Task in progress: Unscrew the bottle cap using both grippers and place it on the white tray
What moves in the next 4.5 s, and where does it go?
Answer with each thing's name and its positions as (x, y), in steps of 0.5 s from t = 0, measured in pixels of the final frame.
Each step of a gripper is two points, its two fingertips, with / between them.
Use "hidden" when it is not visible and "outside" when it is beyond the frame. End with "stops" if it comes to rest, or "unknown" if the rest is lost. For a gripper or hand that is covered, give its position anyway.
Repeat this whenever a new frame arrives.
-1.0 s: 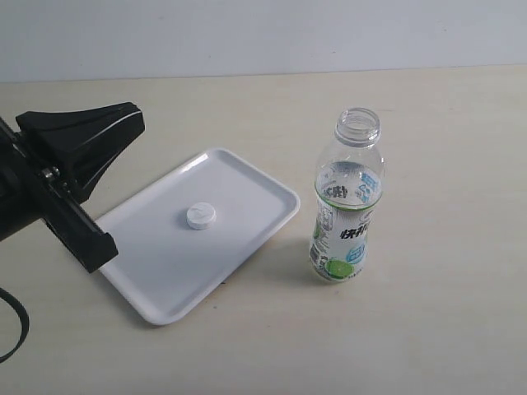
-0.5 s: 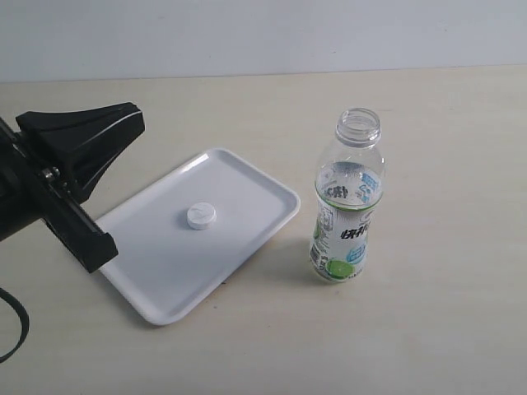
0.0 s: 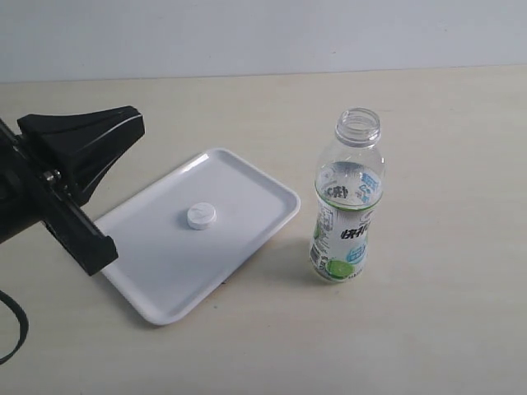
robot's left gripper: (137, 117)/(138, 118) outside outside outside outside outside outside stops

